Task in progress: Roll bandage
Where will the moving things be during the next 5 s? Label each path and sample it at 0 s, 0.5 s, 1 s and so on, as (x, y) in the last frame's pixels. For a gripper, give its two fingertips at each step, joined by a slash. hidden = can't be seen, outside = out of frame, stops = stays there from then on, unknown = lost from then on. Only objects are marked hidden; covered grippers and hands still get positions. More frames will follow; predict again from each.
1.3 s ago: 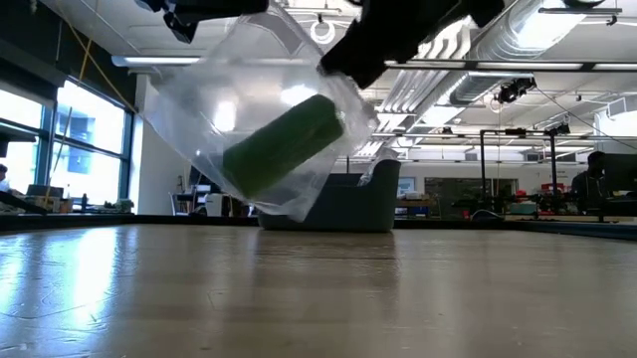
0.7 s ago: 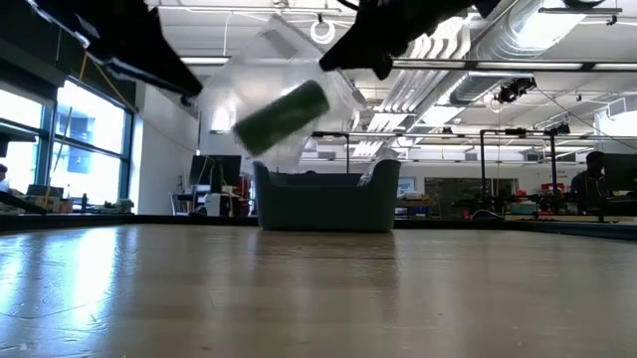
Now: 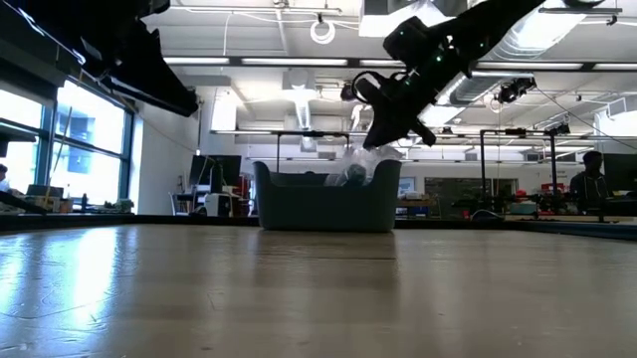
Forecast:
clear plastic bag: (350, 181) (337, 193) (334, 194) (334, 194) (325, 197) (315, 203) stops
robot's left gripper: (193, 109)/(197, 107) (207, 93)/(211, 89) outside (241, 11)/(241, 11) (191, 51)/(191, 51) (184, 78)/(184, 78) (182, 96)/(182, 96) (181, 98)/(181, 98) (169, 64)/(169, 64) (171, 73)/(171, 73) (172, 75)/(172, 75)
robot's right gripper: (366, 146)/(367, 147) (367, 110)/(376, 119) (483, 28)/(477, 43) (535, 2)/(521, 25) (517, 31)/(500, 52) (510, 42)/(495, 61) (504, 85)/(492, 98) (510, 80)/(496, 94) (535, 67)/(512, 82) stops

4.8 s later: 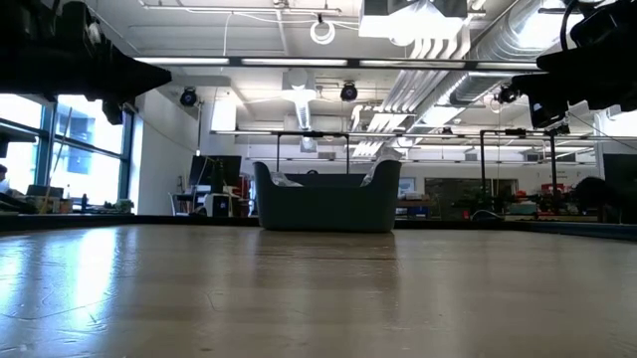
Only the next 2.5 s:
robot's left gripper: (172, 75)/(172, 75) (159, 76)/(159, 76) (137, 61)/(137, 61) stops

